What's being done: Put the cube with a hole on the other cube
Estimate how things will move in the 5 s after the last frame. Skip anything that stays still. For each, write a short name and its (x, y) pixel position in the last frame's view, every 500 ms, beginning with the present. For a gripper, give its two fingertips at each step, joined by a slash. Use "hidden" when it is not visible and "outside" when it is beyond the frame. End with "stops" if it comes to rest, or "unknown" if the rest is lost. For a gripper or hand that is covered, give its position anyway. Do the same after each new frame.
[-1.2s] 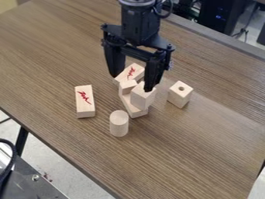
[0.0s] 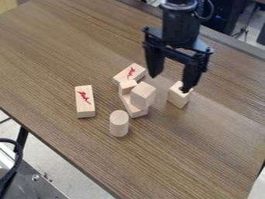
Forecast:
wooden cube with a hole: (180, 94) (180, 94) (180, 94) (180, 94) (181, 96) (178, 91) (164, 71) (140, 73) (130, 74) (130, 74) (133, 79)
black robot gripper: (153, 78)/(185, 93) (162, 82)/(193, 95) (166, 85)/(196, 97) (164, 88)/(194, 101) (167, 95)/(193, 106) (165, 94)/(185, 103) (149, 75)/(172, 83) (125, 77)/(148, 85) (116, 79)/(139, 86) (116, 79)/(139, 86) (120, 84)/(142, 90)

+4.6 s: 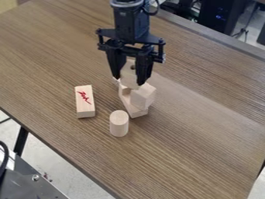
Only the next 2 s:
wooden cube with a hole: (131, 74) (134, 81) (136, 80) (136, 74) (136, 68)
black robot gripper: (117, 79)/(140, 86) (120, 85)/(142, 91) (123, 85)/(144, 91) (123, 79)/(144, 85) (123, 73)/(145, 79)

